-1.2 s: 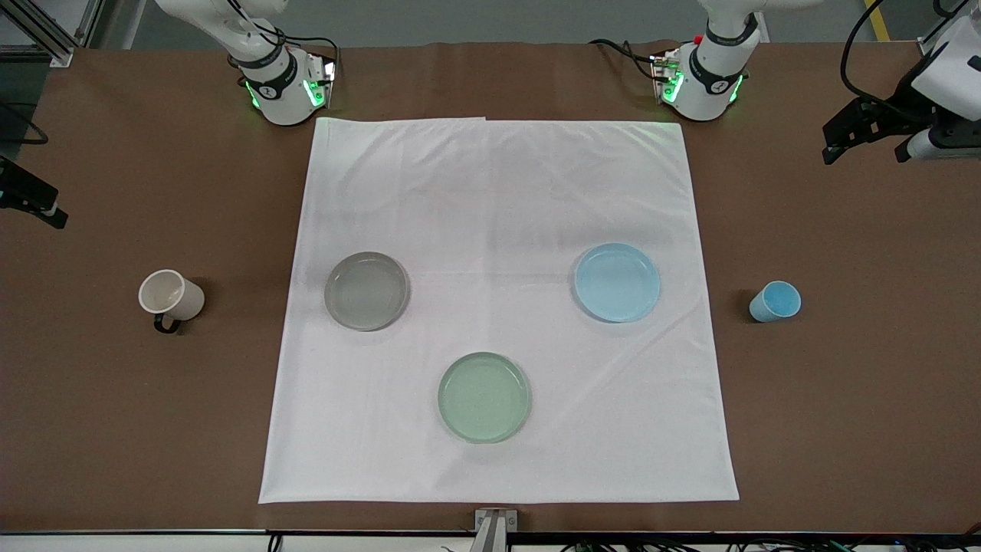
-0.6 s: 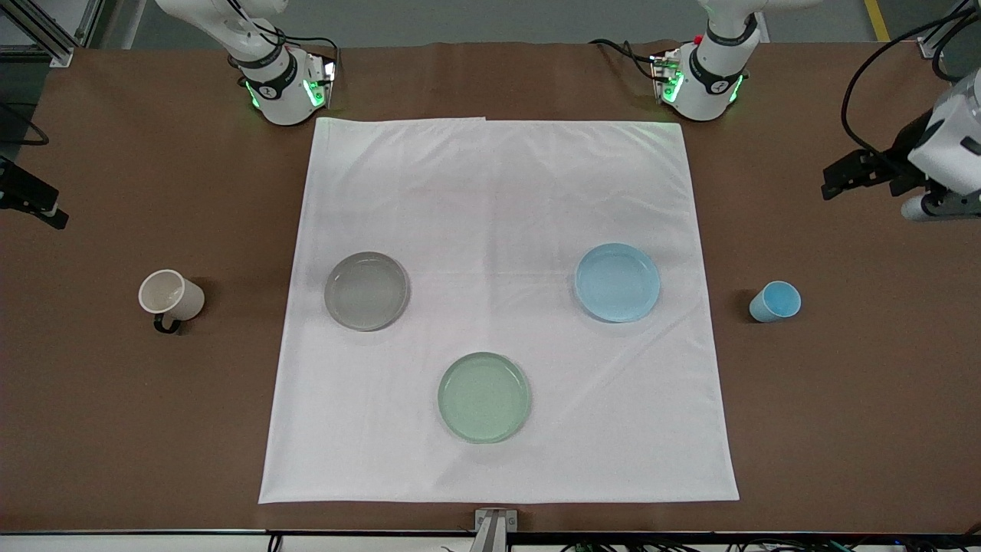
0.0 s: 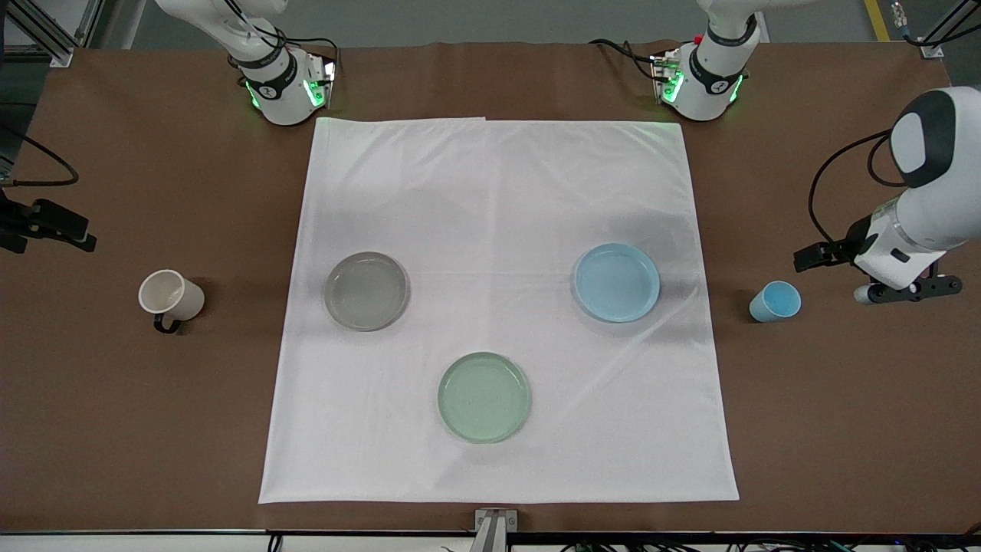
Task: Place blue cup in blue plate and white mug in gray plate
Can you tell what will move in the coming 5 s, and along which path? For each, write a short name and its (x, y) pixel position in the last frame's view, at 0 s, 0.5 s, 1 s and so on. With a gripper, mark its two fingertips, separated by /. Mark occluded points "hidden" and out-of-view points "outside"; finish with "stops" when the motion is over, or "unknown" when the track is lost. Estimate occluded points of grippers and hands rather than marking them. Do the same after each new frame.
blue cup: (776, 302) (776, 302) (776, 302) (761, 300) (714, 289) (638, 267) (615, 272) stops
white mug: (172, 297) (172, 297) (172, 297) (172, 297) (172, 297) (172, 297) (171, 291) (203, 275) (299, 264) (344, 276) (355, 280)
robot's left gripper: (800, 267)/(849, 261) (802, 289)/(842, 282) (787, 299)/(813, 295) (786, 299)/(787, 299) (736, 285)/(737, 285) (652, 264)/(654, 263) (625, 268)/(631, 266) (671, 303)/(706, 286) (766, 319)/(813, 300) (803, 260)/(863, 246) (857, 195)/(921, 189)
robot's right gripper: (26, 246)/(91, 245) (68, 297)/(122, 297) (112, 326)/(156, 322) (126, 333)/(167, 329) (144, 327)/(171, 325) (153, 326)/(165, 325) (159, 321)/(167, 321) (188, 309)/(197, 308) (294, 300)/(303, 299) (338, 311)/(347, 311) (346, 312)/(355, 312)

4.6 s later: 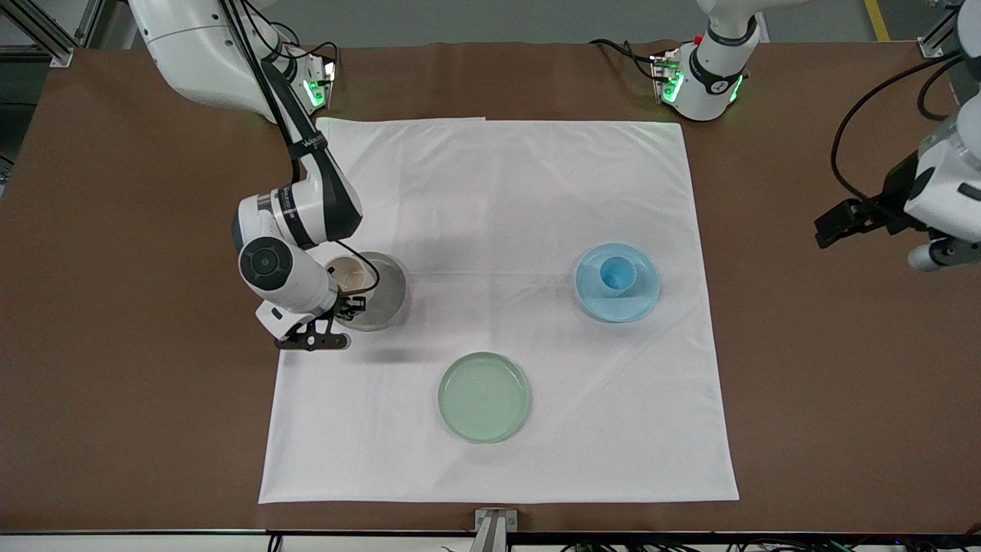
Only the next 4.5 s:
robot's left gripper: (823, 240)/(887, 228) (850, 190)/(914, 183) (830, 184)/(894, 179) (819, 169)/(883, 167) (822, 171)/(885, 167) (822, 165)/(884, 157) (823, 165)/(885, 157) (828, 165)/(890, 157) stops
robot's right gripper: (339, 313)/(348, 313) (347, 312)/(356, 311) (346, 313)/(360, 312) (306, 288)/(350, 288) (178, 188)/(232, 194) (123, 182)/(176, 186) (52, 199)/(109, 200) outside/(56, 204) outside/(50, 217) outside/(48, 219)

